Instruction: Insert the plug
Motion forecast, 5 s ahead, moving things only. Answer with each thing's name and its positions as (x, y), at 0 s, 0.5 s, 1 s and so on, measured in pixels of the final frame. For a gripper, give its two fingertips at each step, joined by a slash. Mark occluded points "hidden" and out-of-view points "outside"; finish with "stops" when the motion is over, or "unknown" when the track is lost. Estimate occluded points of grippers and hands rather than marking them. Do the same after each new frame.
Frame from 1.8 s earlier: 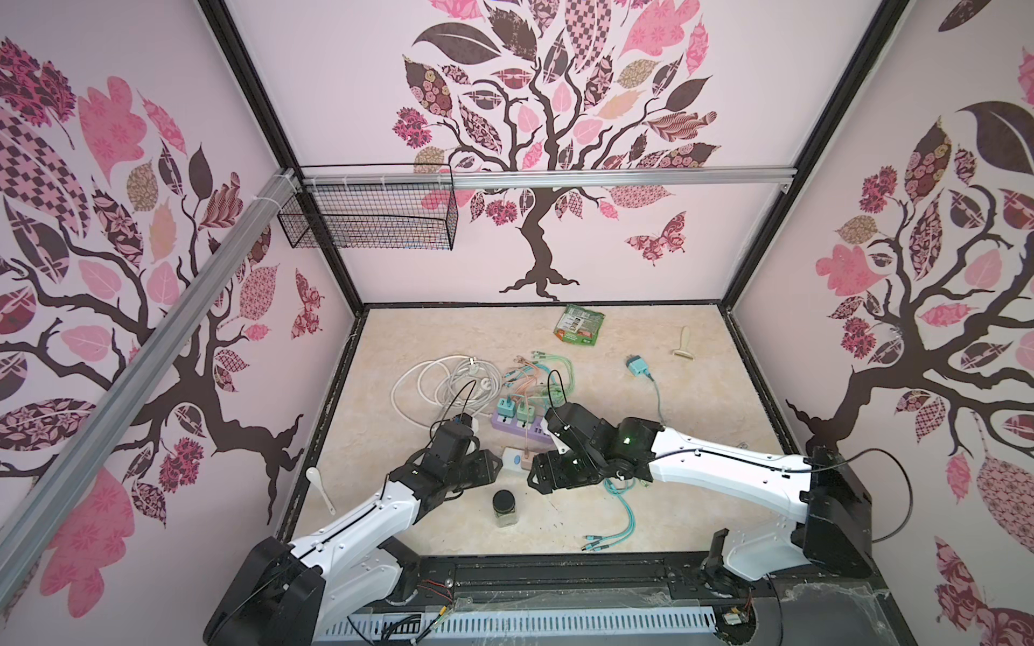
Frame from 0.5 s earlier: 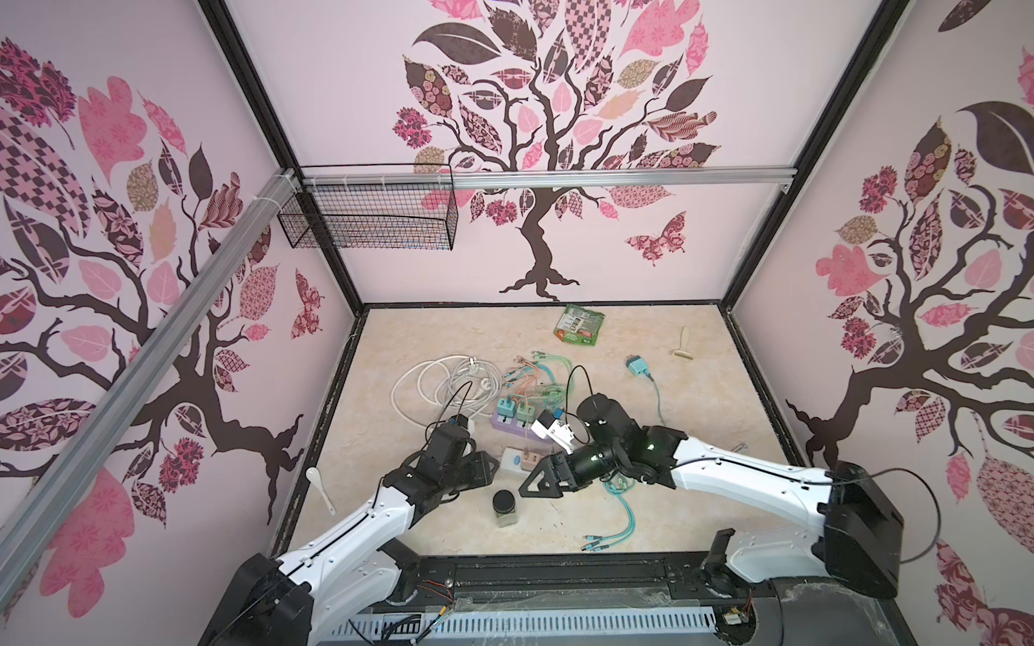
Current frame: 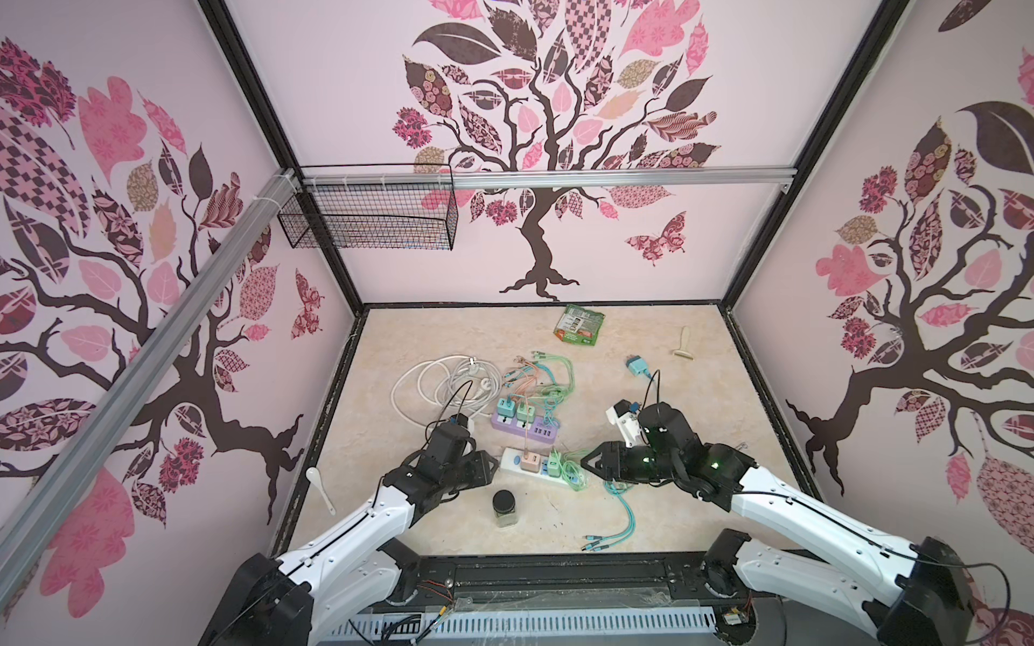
light green cable: (572, 472) (575, 468) (577, 468) (579, 466) (580, 464) (581, 457) (585, 442) (591, 434) stops
robot's right gripper: (581, 464)/(595, 467) (596, 469)/(615, 476) (590, 459)/(606, 467) (584, 445)/(600, 452) (584, 444)/(602, 450) (575, 448)/(593, 454) (575, 422)/(592, 428) (576, 380)/(594, 383) (577, 412)/(594, 410) (556, 467)/(576, 463) (552, 465)/(574, 463)

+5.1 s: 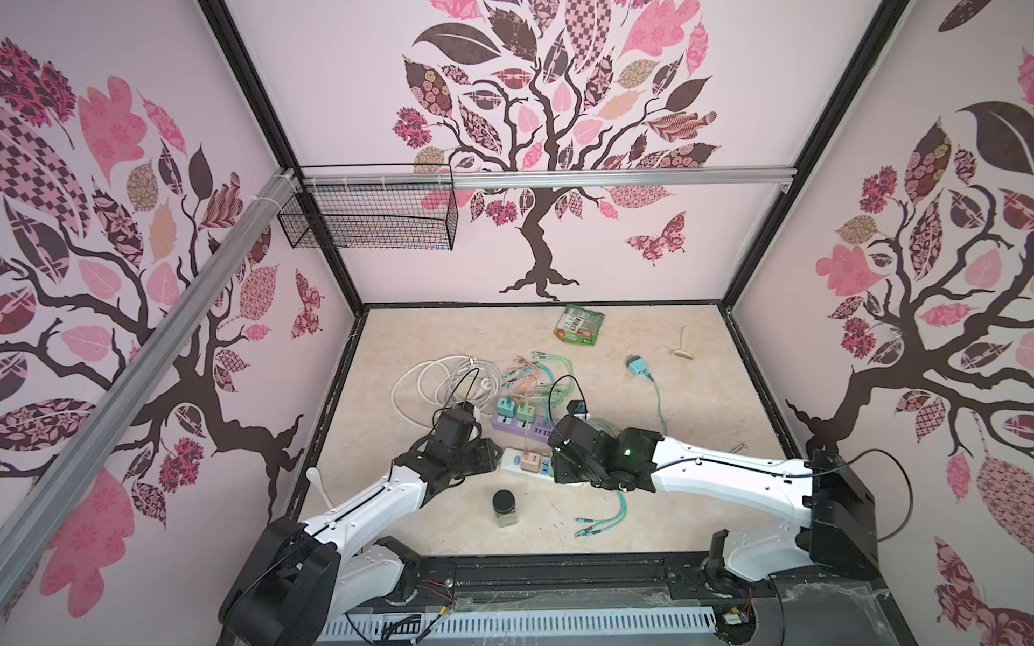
robot's left gripper: (489, 455)/(501, 452) (490, 454)/(501, 451) (490, 452)/(502, 449) (489, 452)/(501, 450) (489, 451)/(501, 449) (489, 449)/(501, 447) (486, 446)/(498, 443) (483, 446)/(496, 443) (481, 448)/(495, 445) (478, 447)/(495, 443) (469, 443)/(492, 440)
robot's right gripper: (551, 462)/(575, 460) (542, 477)/(564, 474) (546, 462)/(566, 462) (547, 460)/(566, 459) (550, 461)/(563, 461) (545, 457)/(557, 458) (544, 458)/(556, 458) (540, 462)/(560, 462) (535, 470)/(568, 467) (605, 409)/(636, 414) (630, 382)/(664, 380)

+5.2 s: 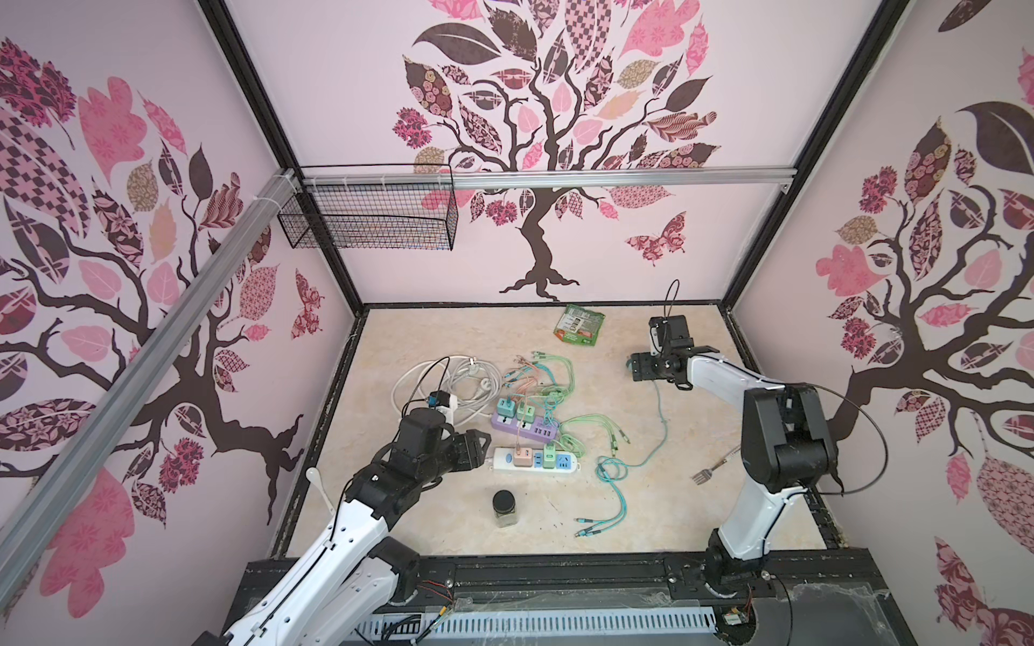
teal plug with cable: (637, 365) hidden hidden hidden hidden (628, 342) (610, 343) (594, 360) (573, 387) (562, 402) (559, 405)
robot's left gripper: (466, 441)/(490, 438) (457, 442)/(483, 440) (458, 443)/(484, 440) (459, 441)/(485, 438) (462, 440)/(487, 437) (476, 429)/(501, 426) (501, 419)/(522, 417) (523, 409)/(540, 407) (552, 410)/(566, 411) stops
robot's right gripper: (634, 367)/(666, 364) (626, 365)/(651, 361) (627, 370)/(648, 365) (629, 372)/(645, 368) (631, 372)/(645, 370) (626, 345)/(641, 342) (607, 351)/(622, 345) (587, 373)/(600, 362) (564, 405)/(575, 390) (554, 424)/(564, 406) (556, 421)/(566, 403)

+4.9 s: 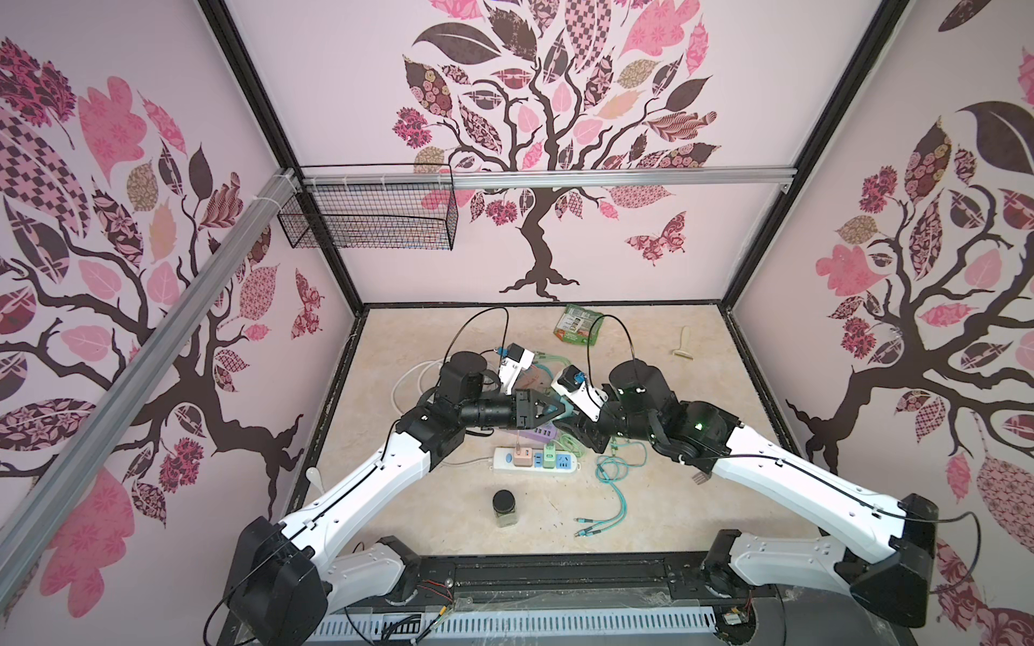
teal plug with cable: (559, 405) (563, 406) (566, 400) (565, 388) (562, 377) (559, 375) (557, 377) (556, 379) stops
robot's left gripper: (556, 410)/(564, 409) (558, 411)/(564, 409) (558, 404)/(564, 403) (561, 386)/(567, 386) (556, 376)/(559, 377) (554, 374)/(556, 375) (553, 376)/(554, 377) (552, 378)/(553, 379) (553, 379)/(554, 381) stops
robot's right gripper: (555, 422)/(565, 404) (560, 423)/(575, 399) (572, 421)/(592, 396) (569, 439)/(576, 423) (577, 411)/(577, 401) (576, 398)/(574, 391) (569, 391)/(568, 384) (564, 385)/(562, 380) stops

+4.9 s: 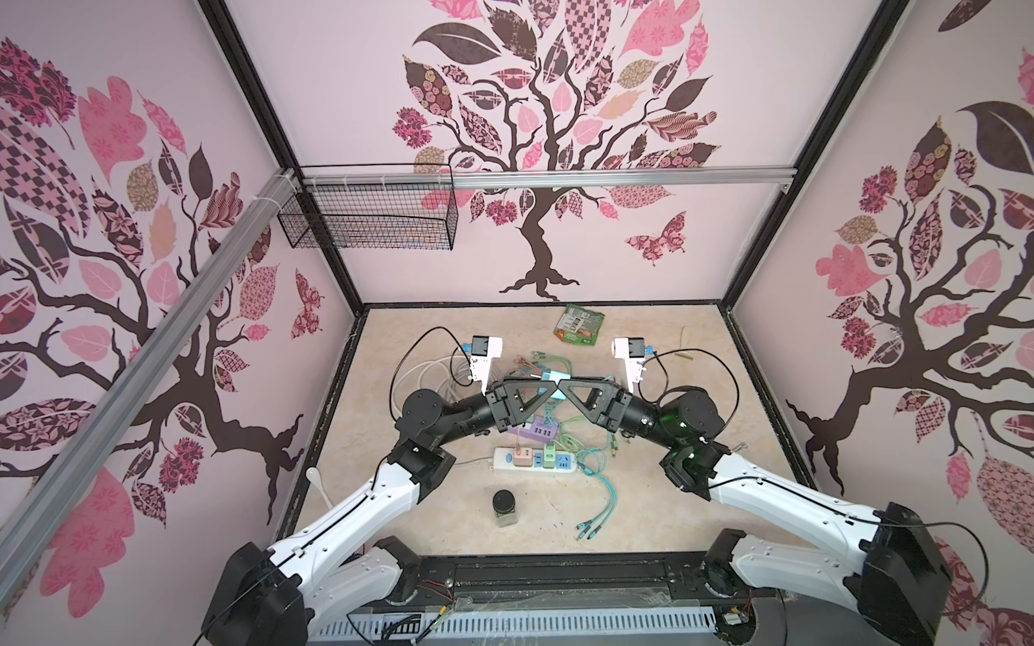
teal plug with cable: (557, 384) (560, 388) (566, 395) (580, 381) (594, 329) (582, 358) (581, 411) (580, 439) (579, 459) stops
robot's left gripper: (554, 384)/(555, 386) (550, 394)/(555, 399) (531, 406)/(541, 412) (499, 425)/(513, 421) (493, 434)/(509, 429) (486, 448)/(503, 442) (483, 459)/(500, 452) (486, 458)/(500, 452) stops
robot's right gripper: (560, 382)/(559, 379) (562, 386)/(563, 384) (570, 394)/(574, 390) (579, 391)/(587, 385) (594, 315)/(605, 308) (578, 364)/(586, 358) (582, 410)/(589, 405) (579, 441)/(585, 435) (577, 459)/(582, 451) stops

